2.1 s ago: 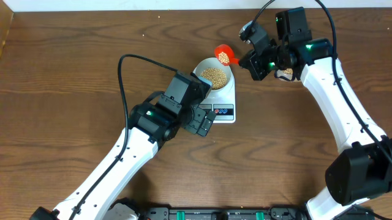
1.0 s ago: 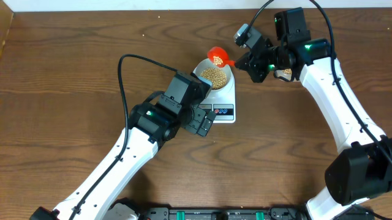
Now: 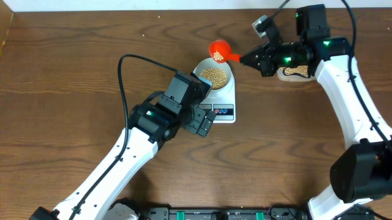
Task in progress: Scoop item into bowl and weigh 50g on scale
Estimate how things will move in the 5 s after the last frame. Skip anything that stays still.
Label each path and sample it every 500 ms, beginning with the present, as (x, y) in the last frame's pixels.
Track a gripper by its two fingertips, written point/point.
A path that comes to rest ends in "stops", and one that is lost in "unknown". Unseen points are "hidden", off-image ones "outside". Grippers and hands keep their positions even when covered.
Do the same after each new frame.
red measuring scoop: (225, 53) (260, 53) (294, 54) (315, 51) (312, 50) (308, 55) (301, 61) (301, 71) stops
robot's right gripper: (242, 59)/(242, 59) (283, 45)/(283, 45) (314, 57)/(314, 57) (317, 60)/(317, 60) (312, 59)/(312, 59) (313, 51)/(317, 53) (305, 53)/(307, 55) (313, 61)/(323, 74) (307, 53)/(326, 69) (313, 42)/(342, 48) (312, 66)/(343, 74)

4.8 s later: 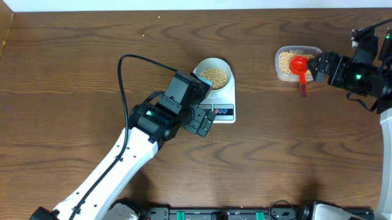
robot's right gripper: (308, 62)/(338, 70) (316, 58)/(349, 63) (331, 60)/(375, 57) (318, 95)/(361, 91) (313, 111)/(351, 111) (303, 117)/(339, 118) (295, 122)/(329, 122) stops

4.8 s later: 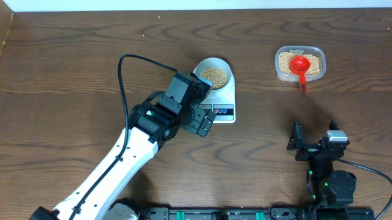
robot's left gripper: (183, 101)/(211, 118) (183, 101)/(210, 117) (142, 92)/(177, 105) (112, 103)/(151, 111) (106, 113)/(143, 116) (110, 117)/(145, 118) (115, 123)/(148, 124) stops

